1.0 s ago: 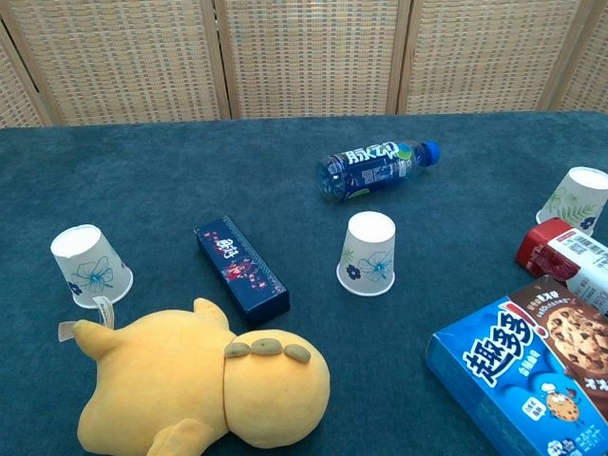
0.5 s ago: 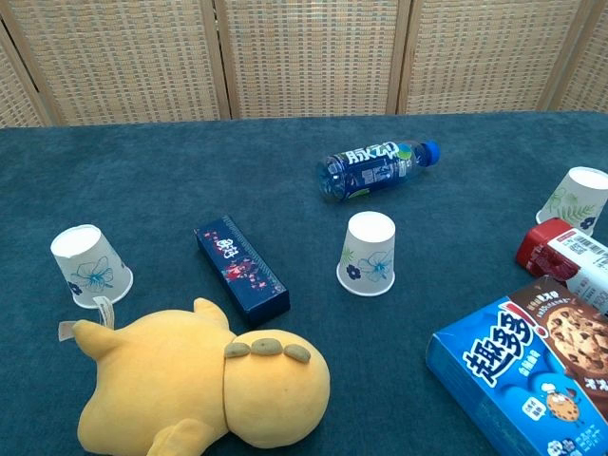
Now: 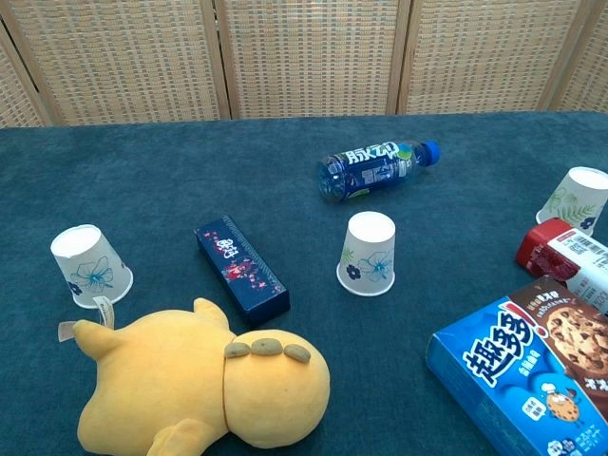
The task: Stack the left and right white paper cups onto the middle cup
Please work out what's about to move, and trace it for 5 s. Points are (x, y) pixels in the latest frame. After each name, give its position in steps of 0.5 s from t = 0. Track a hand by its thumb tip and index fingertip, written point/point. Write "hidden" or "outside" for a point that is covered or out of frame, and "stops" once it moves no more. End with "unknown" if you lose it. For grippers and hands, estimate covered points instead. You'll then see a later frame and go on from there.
white paper cup with blue flower: (91, 267) (91, 267) (91, 267) (91, 267) (93, 266) (103, 257) (129, 226) (208, 186) (325, 184) (365, 195) (367, 238)
left robot hand: outside outside (19, 246)/(54, 184) (43, 261)/(76, 202) (62, 267)/(88, 217) (80, 265)/(98, 219) (105, 234)/(121, 184) (184, 192)/(199, 140) (303, 190)/(314, 139) (340, 194)/(353, 139) (327, 202)/(354, 119)

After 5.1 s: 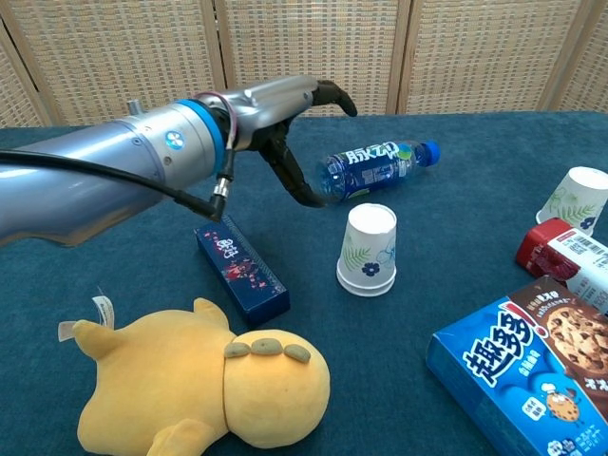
white paper cup with green leaves: (575, 202) (575, 202) (575, 202) (575, 202) (575, 202) (574, 202) (561, 192) (500, 173) (420, 177) (390, 205) (370, 242)
left robot hand: (324, 203)/(354, 115) (119, 176)/(155, 74) outside outside outside outside outside outside outside outside outside
right robot hand: outside outside outside (588, 187)/(554, 122) (605, 200)/(573, 146) (600, 207)/(573, 161) (574, 201)/(556, 165) (515, 185)/(495, 142) (438, 192)/(414, 141) (407, 213)/(381, 159) (410, 219)/(369, 142)

